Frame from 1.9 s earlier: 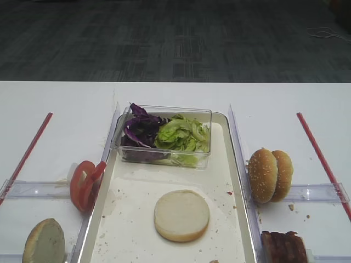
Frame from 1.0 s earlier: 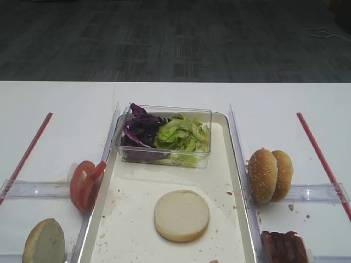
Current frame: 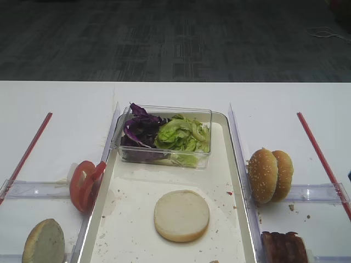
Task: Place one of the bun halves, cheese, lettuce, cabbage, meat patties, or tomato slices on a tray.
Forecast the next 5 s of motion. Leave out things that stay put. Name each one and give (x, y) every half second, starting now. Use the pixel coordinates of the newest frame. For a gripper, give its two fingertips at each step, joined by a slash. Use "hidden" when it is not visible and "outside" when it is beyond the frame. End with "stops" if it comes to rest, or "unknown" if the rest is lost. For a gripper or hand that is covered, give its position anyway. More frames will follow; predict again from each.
robot's right gripper: outside (310, 142)/(347, 139) (291, 121)/(324, 119) (288, 120)/(321, 120) (231, 104)/(261, 98) (171, 115)/(200, 105) (161, 128)/(187, 119) (163, 133)/(185, 125) (168, 132)/(181, 126) (171, 131)/(182, 126) (172, 137)/(182, 132)

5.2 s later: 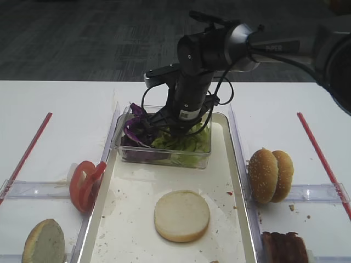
green lettuce leaf: (176, 136) (176, 133) (176, 118) (181, 118) (186, 118) (191, 118) (211, 150) (191, 176) (182, 189) (181, 202) (179, 211)
robot's right gripper: (174, 136)/(180, 133) (176, 132)/(178, 131) (178, 105)/(180, 104) (186, 99)/(188, 98) (197, 112)/(199, 111) (194, 104)/(196, 103) (213, 137)/(215, 137) (200, 153)/(202, 153) (179, 171)/(181, 170) (180, 182)/(182, 180) (179, 196)/(181, 195)

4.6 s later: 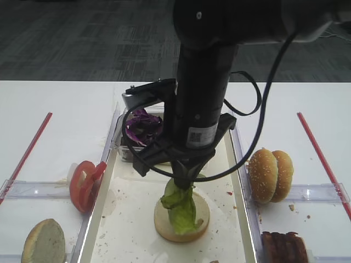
green lettuce leaf: (180, 206) (178, 213) (176, 218) stops
robot's right gripper: (179, 186)/(181, 185) (180, 200)/(182, 199) (179, 205)/(181, 204) (167, 217)/(194, 196) (156, 188)/(188, 166) (156, 137)/(191, 116) (263, 90)/(300, 86) (319, 91)/outside (350, 177)/outside outside outside

